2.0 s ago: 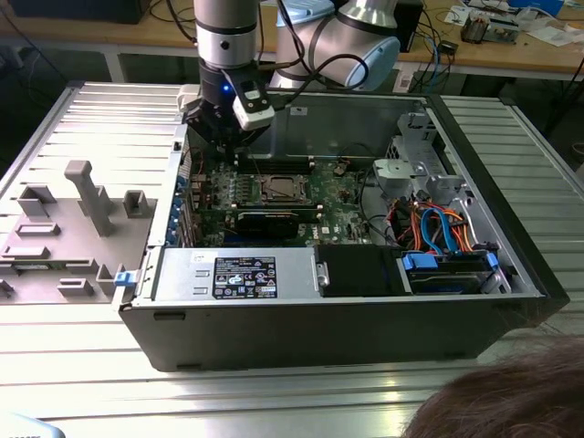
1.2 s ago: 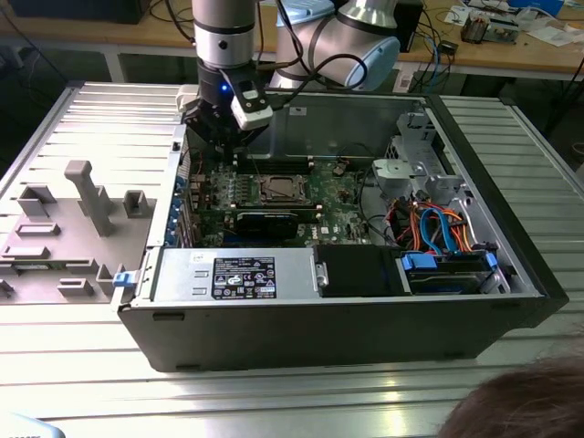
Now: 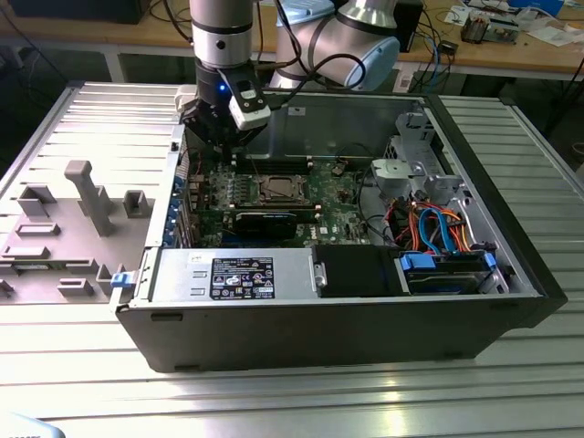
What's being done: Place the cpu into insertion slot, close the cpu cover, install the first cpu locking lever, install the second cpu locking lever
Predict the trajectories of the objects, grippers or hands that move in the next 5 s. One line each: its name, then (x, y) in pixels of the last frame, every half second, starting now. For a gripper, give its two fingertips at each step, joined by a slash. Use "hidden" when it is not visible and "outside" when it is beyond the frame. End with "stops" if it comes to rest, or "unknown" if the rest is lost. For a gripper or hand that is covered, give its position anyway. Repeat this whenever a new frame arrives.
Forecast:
gripper: (228, 164)/(227, 164) (231, 164)/(231, 164) (234, 160)/(233, 160) (236, 156)/(235, 156) (238, 154)/(238, 153) (241, 152)/(240, 152) (242, 152)/(241, 152) (242, 152)/(242, 152) (243, 152)/(243, 152) stops

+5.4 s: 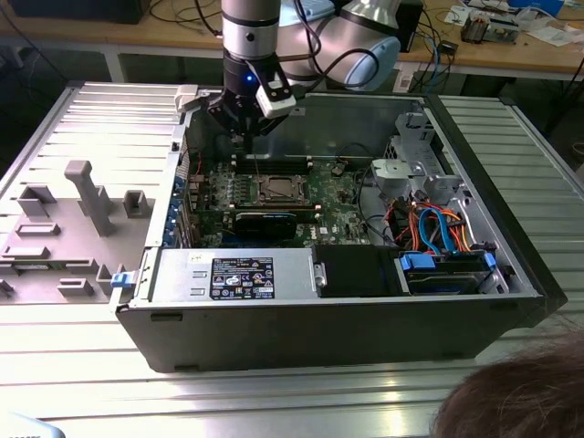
metal cpu locking lever: (256, 164) (257, 164) (258, 164) (264, 165) (275, 166) stops
gripper: (248, 153)/(248, 153) (251, 153)/(251, 153) (253, 153)/(252, 153) (255, 153)/(255, 153) (259, 153)/(259, 153) (261, 153)/(261, 153) (263, 153)/(263, 153) (265, 153)/(264, 153) (266, 153)/(265, 153) (271, 153)/(271, 153) (272, 154)/(272, 154)

